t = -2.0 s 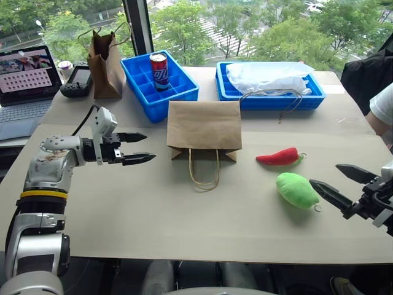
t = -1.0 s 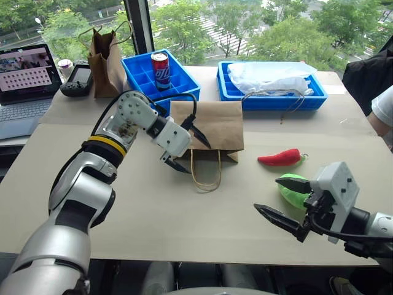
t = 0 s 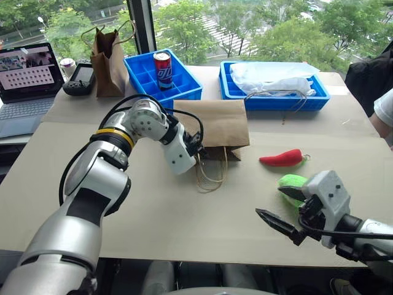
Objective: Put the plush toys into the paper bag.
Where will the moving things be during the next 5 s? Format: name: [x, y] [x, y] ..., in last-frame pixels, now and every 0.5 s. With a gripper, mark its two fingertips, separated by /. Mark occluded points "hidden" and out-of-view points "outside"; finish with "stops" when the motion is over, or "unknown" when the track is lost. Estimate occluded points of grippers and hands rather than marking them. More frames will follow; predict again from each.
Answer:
brown paper bag: [210, 130] [213, 134] [217, 140] [219, 144] [218, 144] [224, 146] [223, 151] [225, 151] [231, 158] [235, 163] [236, 159]
green plush toy: [300, 192] [299, 191] [298, 190] [297, 189] [296, 189] [300, 191] [294, 188] [295, 189] [268, 172] [245, 174] [235, 168]
left gripper: [207, 156]/[195, 165] [215, 160]/[211, 162] [225, 159]/[222, 162] [234, 152]/[232, 155] [239, 136]/[238, 140] [238, 151]/[238, 155] [250, 153]/[251, 157] [252, 146]/[254, 151] [262, 144]/[263, 148] [267, 143]/[267, 147] [255, 132]/[255, 135]
right gripper: [255, 210]/[277, 189] [243, 200]/[260, 184] [231, 184]/[243, 173] [222, 173]/[229, 166] [226, 173]/[232, 167] [262, 179]/[269, 179] [303, 187]/[322, 182] [297, 189]/[305, 186] [270, 172]/[280, 169] [249, 171]/[260, 164] [286, 154]/[308, 146]

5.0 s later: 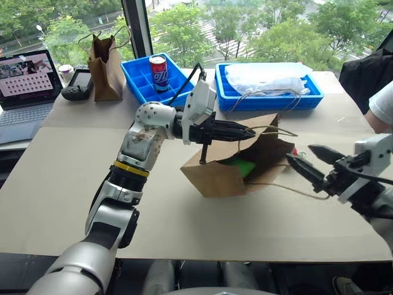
brown paper bag: [236, 159] [230, 154] [233, 154] [238, 159] [245, 163] [246, 163] [244, 162] [241, 160] [242, 160] [247, 158] [253, 154]
red chili plush toy: [281, 157] [283, 157] [294, 162] [354, 126] [325, 149] [285, 167] [269, 170] [258, 170] [259, 170] [257, 165] [257, 160]
left gripper: [255, 132]/[255, 135] [254, 127]/[254, 131] [256, 125]/[255, 129] [269, 128]/[268, 131] [283, 136]/[282, 139] [290, 130]/[289, 133] [288, 129]/[287, 133] [285, 127]/[285, 131] [285, 126]/[285, 130] [280, 123]/[279, 126] [258, 110]/[257, 113]
right gripper: [286, 154]/[308, 146] [289, 140]/[309, 133] [294, 159]/[300, 152] [361, 127]/[367, 114] [333, 145]/[335, 131] [294, 162]/[301, 151] [291, 161]/[314, 154] [311, 162]/[340, 159] [312, 170]/[324, 167] [309, 145]/[311, 142] [269, 99]/[272, 94]

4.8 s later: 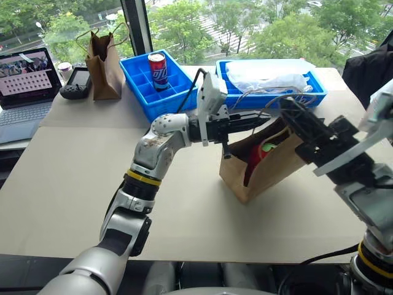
brown paper bag: [265, 157] [233, 149] [222, 149] [218, 147] [219, 145] [220, 145] [218, 143] [216, 141] stops
red chili plush toy: [257, 160] hidden hidden [220, 149] [221, 149] [221, 149] hidden hidden hidden hidden hidden
left gripper: [271, 115]/[270, 118] [238, 103]/[237, 106] [228, 104]/[226, 107] [207, 87]/[213, 98] [185, 87]/[194, 105] [169, 117]/[175, 137] [176, 130]/[182, 152] [186, 127]/[195, 150] [168, 110]/[178, 132] [150, 94]/[158, 114] [172, 111]/[178, 131]
right gripper: [279, 102]/[282, 98] [253, 93]/[256, 89] [242, 104]/[245, 100] [237, 111]/[240, 107] [241, 120]/[244, 116] [238, 148]/[243, 143] [220, 149]/[226, 146] [208, 141]/[212, 139] [204, 144]/[209, 142] [203, 147]/[208, 144] [199, 146]/[204, 144]

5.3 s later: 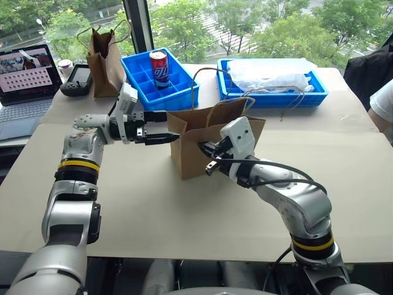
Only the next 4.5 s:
brown paper bag: [214, 140] [214, 141] [216, 141] [216, 142] [216, 142] [220, 144] [218, 149] [218, 177] [214, 174] [211, 171]
left gripper: [176, 116]/[180, 136] [175, 119]/[179, 140] [181, 122]/[185, 144] [190, 128]/[197, 148] [192, 133]/[200, 148] [196, 136]/[199, 140] [195, 138]/[197, 141] [195, 159]/[196, 162] [181, 142]/[179, 152] [165, 120]/[160, 140]
right gripper: [198, 144]/[203, 143] [189, 139]/[195, 137] [191, 139]/[196, 136] [190, 137]/[195, 135] [191, 134]/[197, 132] [195, 130]/[200, 128] [220, 104]/[224, 102] [286, 120]/[287, 117] [290, 128]/[292, 126] [297, 132]/[300, 130]

